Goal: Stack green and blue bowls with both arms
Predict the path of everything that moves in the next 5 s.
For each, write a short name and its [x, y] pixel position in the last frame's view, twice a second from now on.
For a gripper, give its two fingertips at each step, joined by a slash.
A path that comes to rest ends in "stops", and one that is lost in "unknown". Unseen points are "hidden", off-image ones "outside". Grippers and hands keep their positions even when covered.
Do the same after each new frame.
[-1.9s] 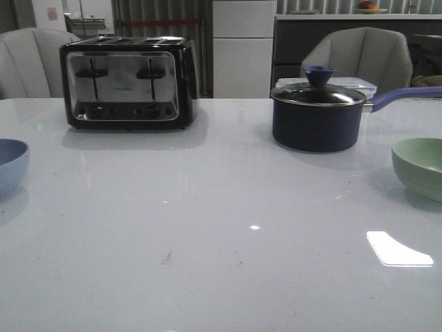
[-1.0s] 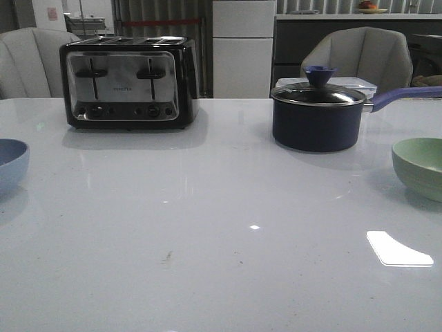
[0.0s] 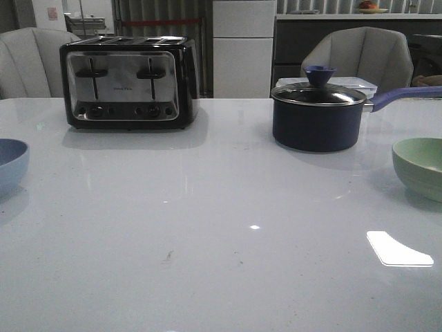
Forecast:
green bowl: [438, 169] [438, 169] [438, 169] [438, 169] [438, 169] [438, 169] [439, 169] [421, 144] [339, 126] [228, 192] [223, 223]
robot's right gripper: outside outside outside outside outside outside outside outside [369, 131]/[383, 132] [263, 187]/[276, 185] [258, 217]/[276, 214]

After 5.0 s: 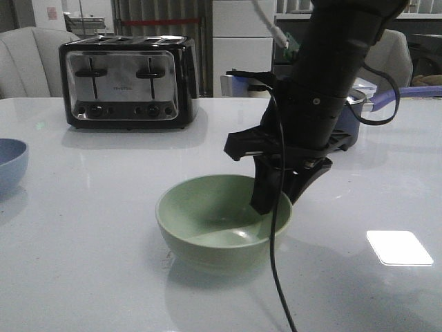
blue bowl: [0, 168] [0, 168] [0, 168] [0, 168] [0, 168] [0, 168] [0, 168] [0, 129] [89, 56] [206, 133] [219, 202]
robot's left gripper: outside outside outside outside outside outside outside outside [51, 62]/[59, 61] [170, 132]/[178, 132] [181, 195]/[189, 196]
robot's right gripper: [257, 217]/[277, 214] [267, 112]/[301, 108] [420, 116]/outside outside stops

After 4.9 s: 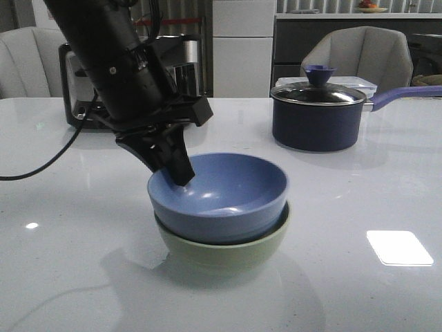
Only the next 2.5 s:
blue bowl: [218, 200] [224, 210] stops
robot's left gripper: [179, 188]/[187, 189] [176, 188]/[202, 191] [121, 60]/[147, 59] outside outside outside

